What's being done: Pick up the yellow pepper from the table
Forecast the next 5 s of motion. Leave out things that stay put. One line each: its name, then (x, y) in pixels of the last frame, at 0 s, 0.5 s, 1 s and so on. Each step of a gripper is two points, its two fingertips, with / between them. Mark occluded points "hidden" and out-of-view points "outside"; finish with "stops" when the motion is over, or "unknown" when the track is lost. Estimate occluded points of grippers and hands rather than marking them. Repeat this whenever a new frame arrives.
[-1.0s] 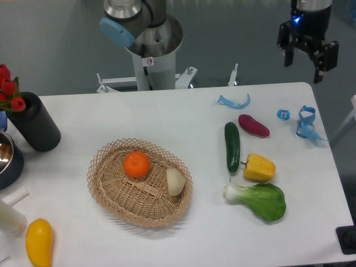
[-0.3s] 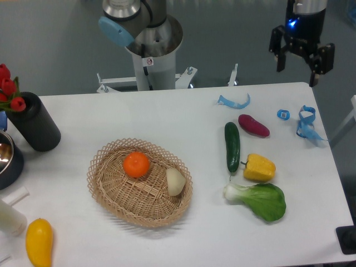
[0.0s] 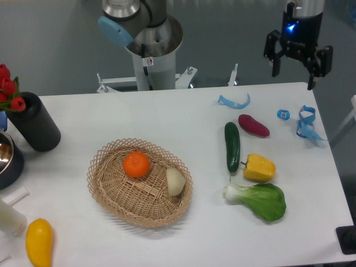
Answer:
yellow bell pepper: (259, 168) (259, 168) (259, 168) (259, 168) (259, 168) (259, 168) (259, 168) (259, 168) (262, 168) (260, 169) (244, 171)
gripper: (309, 88)/(277, 75) (302, 104)/(267, 95) (296, 115)/(262, 107) (286, 150)/(260, 132) (283, 159)/(269, 133) (269, 164)/(263, 136) (262, 172)/(256, 144) (261, 182)/(255, 155) (261, 176)/(258, 163) (270, 173)/(265, 162) (256, 166)/(242, 158)

